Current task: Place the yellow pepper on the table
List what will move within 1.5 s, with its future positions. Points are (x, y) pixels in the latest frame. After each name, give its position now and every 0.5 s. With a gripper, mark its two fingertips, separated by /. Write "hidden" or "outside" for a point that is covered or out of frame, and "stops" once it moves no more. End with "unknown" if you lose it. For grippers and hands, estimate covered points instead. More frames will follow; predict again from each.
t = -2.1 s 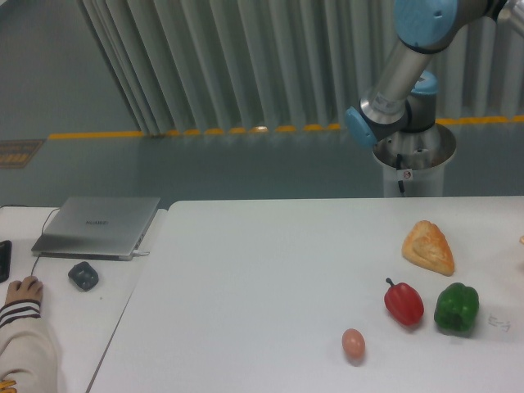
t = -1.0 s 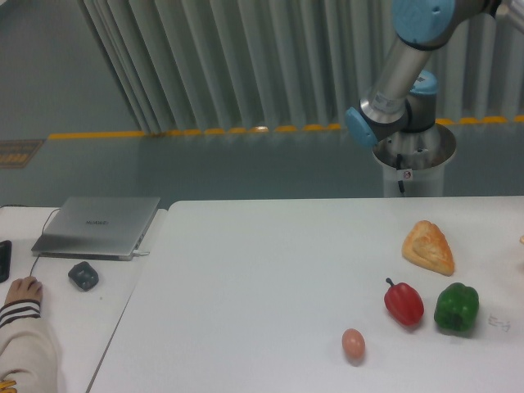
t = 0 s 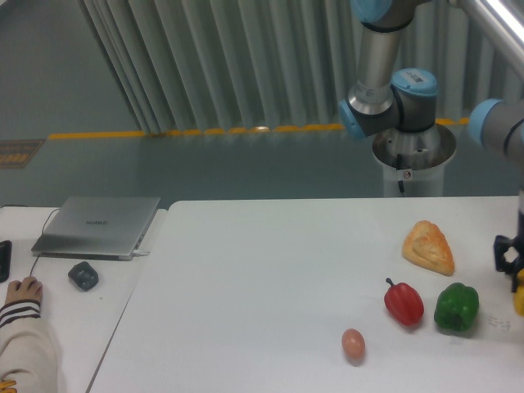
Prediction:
yellow bell pepper: (522, 295) (516, 300) (508, 305) (508, 305)
gripper: outside (522, 305)/(504, 300) outside/(493, 292) outside/(512, 273)

